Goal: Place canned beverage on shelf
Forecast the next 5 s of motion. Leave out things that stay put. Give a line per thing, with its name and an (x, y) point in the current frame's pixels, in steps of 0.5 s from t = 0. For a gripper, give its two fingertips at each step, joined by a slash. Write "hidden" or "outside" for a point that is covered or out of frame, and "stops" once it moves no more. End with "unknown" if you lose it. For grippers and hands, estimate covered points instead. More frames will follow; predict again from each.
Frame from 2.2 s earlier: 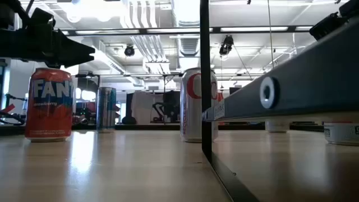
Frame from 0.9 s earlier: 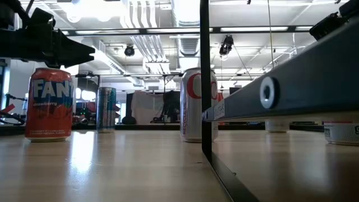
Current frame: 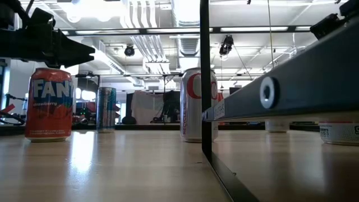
robot's right gripper: (287, 89)/(275, 85) (285, 94)/(274, 80) (277, 80)/(275, 80) (272, 68)/(277, 83) (272, 68)/(277, 83) (272, 64)/(276, 80) (282, 37)/(291, 49) (288, 63)/(316, 65) (275, 68)/(305, 69) (281, 63)/(312, 71) (309, 58)/(347, 66)

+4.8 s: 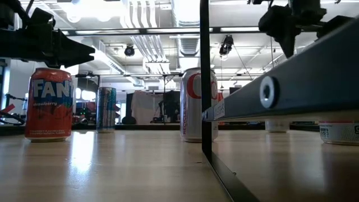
robot's right gripper: (293, 67)/(330, 72) (341, 46)/outside (327, 58)/(352, 72) (324, 71)/(349, 78) (332, 68)/(355, 72) outside outside outside outside stops

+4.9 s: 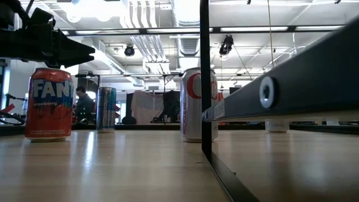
robot's right gripper: outside outside outside outside outside (306, 23)/(331, 32) (267, 73)/(291, 72) (262, 78)/(286, 77) (266, 79)/(298, 76) (265, 81)/(294, 78) (265, 100)/(293, 96)

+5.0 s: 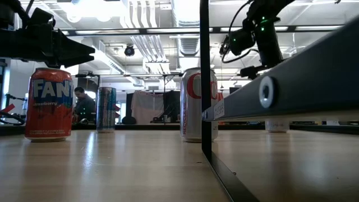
silver Diet Coke can: (277, 112) (277, 112) (274, 112) (272, 90) (282, 63) hidden hidden hidden hidden hidden hidden
robot's right gripper: (265, 100)/(293, 96) (261, 109)/(288, 106) (263, 110)/(283, 108) (258, 86)/(279, 86) (272, 58)/(301, 57) (309, 41)/(356, 37) outside outside outside outside outside

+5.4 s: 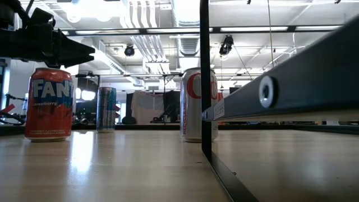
robot's right gripper: outside outside outside outside outside outside outside outside outside (285, 26)/(332, 34) (205, 55)/(231, 65)

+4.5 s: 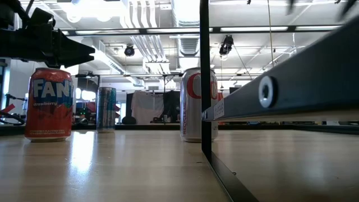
slim white can: hidden hidden hidden hidden hidden hidden hidden (226, 97) (252, 90) (285, 92) (322, 93)
robot's right gripper: (285, 26)/(332, 34) (205, 55)/(231, 65) (185, 73)/(205, 79) (178, 81)/(198, 86) (180, 91)/(199, 94) (181, 91)/(198, 94) (185, 91)/(198, 93) (218, 82)/(234, 81) (247, 79)/(263, 77) (280, 77)/(299, 73) (309, 78)/(336, 72)

